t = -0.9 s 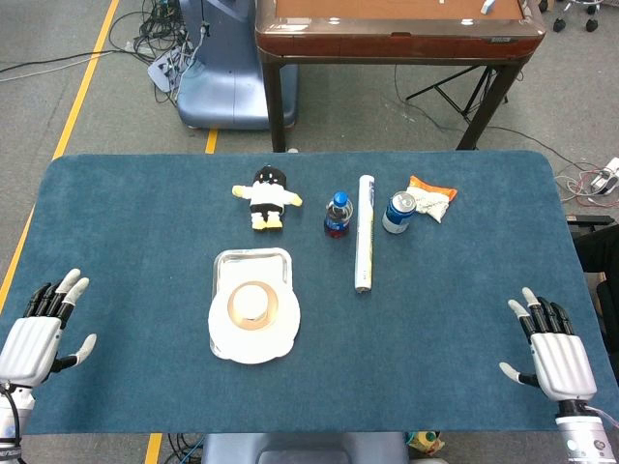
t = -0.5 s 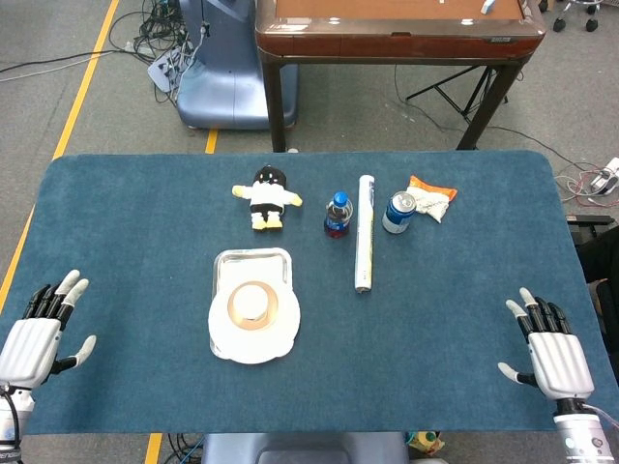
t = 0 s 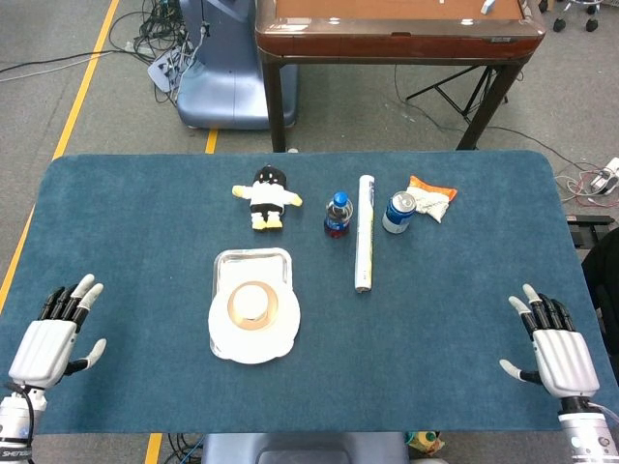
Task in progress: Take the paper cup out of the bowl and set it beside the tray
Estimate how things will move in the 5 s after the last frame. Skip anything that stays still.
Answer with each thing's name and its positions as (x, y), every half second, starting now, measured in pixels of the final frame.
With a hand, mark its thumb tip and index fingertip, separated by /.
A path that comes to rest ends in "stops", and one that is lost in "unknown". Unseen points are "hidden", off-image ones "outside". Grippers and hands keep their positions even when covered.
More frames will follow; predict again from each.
left robot hand: (103, 341)/(101, 286) (134, 345)/(141, 296) (163, 342)/(176, 296) (196, 340)/(212, 299) (218, 340)/(235, 302) (232, 340)/(250, 305) (240, 339)/(258, 306) (245, 337)/(261, 307) (245, 334)/(256, 308) (244, 330)/(252, 311) (243, 328)/(247, 313)

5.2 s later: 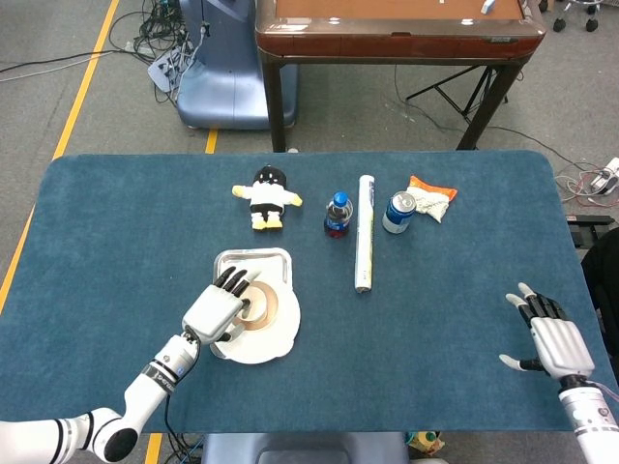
white paper cup: (250, 304) (245, 309) (241, 308) (234, 298) (216, 288) (205, 280) (199, 279) (195, 280) stops
left robot hand: (242, 327)/(245, 314) (243, 328)/(244, 317) (243, 326)/(242, 316) (238, 316)/(237, 306) (222, 304)/(222, 294) (213, 295)/(212, 286) (206, 294)/(206, 284) (202, 295)/(203, 284) (199, 296)/(201, 284) (199, 295)/(204, 278) (189, 294)/(198, 270)
right robot hand: (501, 357)/(508, 296) (499, 356)/(506, 296) (498, 356)/(504, 296) (496, 357)/(502, 296) (496, 357)/(502, 296) (496, 355)/(502, 295) (494, 355)/(500, 296) (492, 356)/(498, 297) (490, 356)/(495, 297) (490, 357)/(494, 297) (487, 358)/(490, 299)

